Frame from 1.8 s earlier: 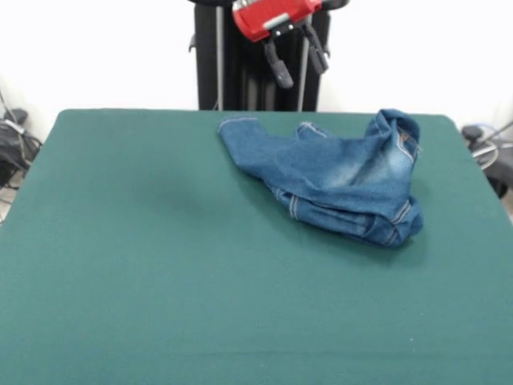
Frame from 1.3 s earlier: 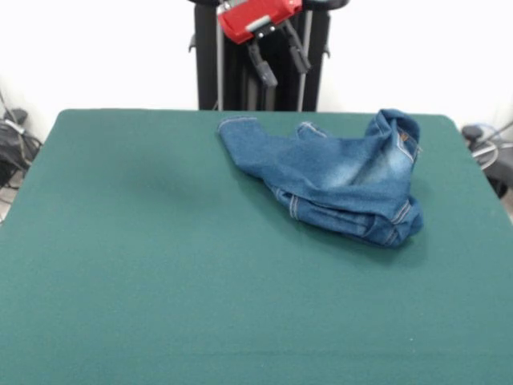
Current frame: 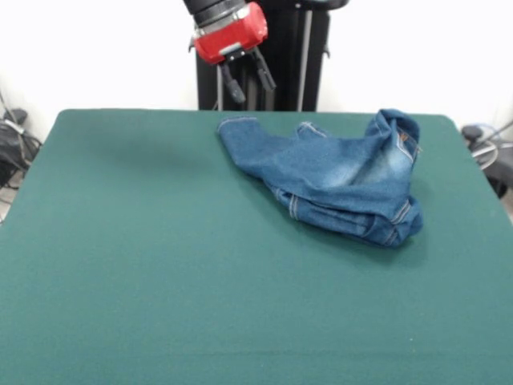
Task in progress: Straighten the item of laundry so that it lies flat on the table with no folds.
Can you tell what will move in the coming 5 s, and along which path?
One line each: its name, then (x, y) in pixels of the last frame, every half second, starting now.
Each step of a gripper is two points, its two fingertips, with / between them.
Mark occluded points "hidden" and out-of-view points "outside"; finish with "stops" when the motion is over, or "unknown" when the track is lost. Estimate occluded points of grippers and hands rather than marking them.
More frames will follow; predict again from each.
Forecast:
gripper: (270, 87)/(247, 96) (265, 95)/(243, 103) (268, 96)/(247, 103) (269, 94)/(249, 100) (269, 92)/(251, 98) (257, 100)/(238, 106) (237, 109)/(217, 115) (235, 108)/(215, 115) (235, 110)/(216, 116) stops

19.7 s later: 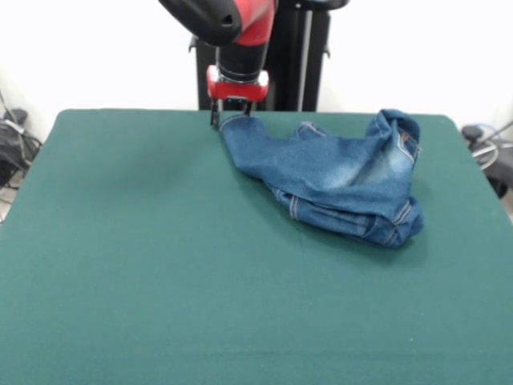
blue denim jeans: (336, 176) (336, 176) (336, 176) (336, 177) (336, 178) (337, 179) (339, 181) (343, 184) stops
gripper: (243, 127)/(222, 126) (243, 127)/(222, 126) (243, 128)/(222, 127) (244, 130)/(222, 129) (245, 136)/(223, 134) (245, 144)/(223, 142) (247, 160)/(223, 158) (255, 181)/(230, 179) (251, 191)/(251, 191) (243, 192)/(243, 192) (240, 192)/(240, 192)

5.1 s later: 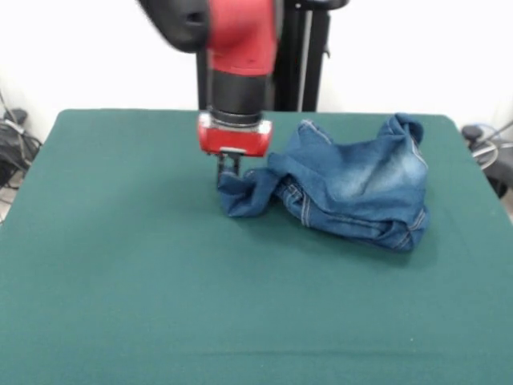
blue denim jeans: (341, 187) (307, 177) (290, 175) (286, 175) (286, 175) (282, 174) (258, 174) (221, 174) (193, 176) (191, 174) (189, 173)
gripper: (234, 192)/(234, 192) (145, 169)/(145, 169) (123, 158)/(123, 158) (123, 158)/(123, 158) (121, 158)/(121, 158) (118, 158)/(118, 158) (93, 150)/(93, 150) (44, 138)/(44, 138) (6, 137)/(6, 137) (7, 127)/(7, 127) (5, 125)/(5, 125)

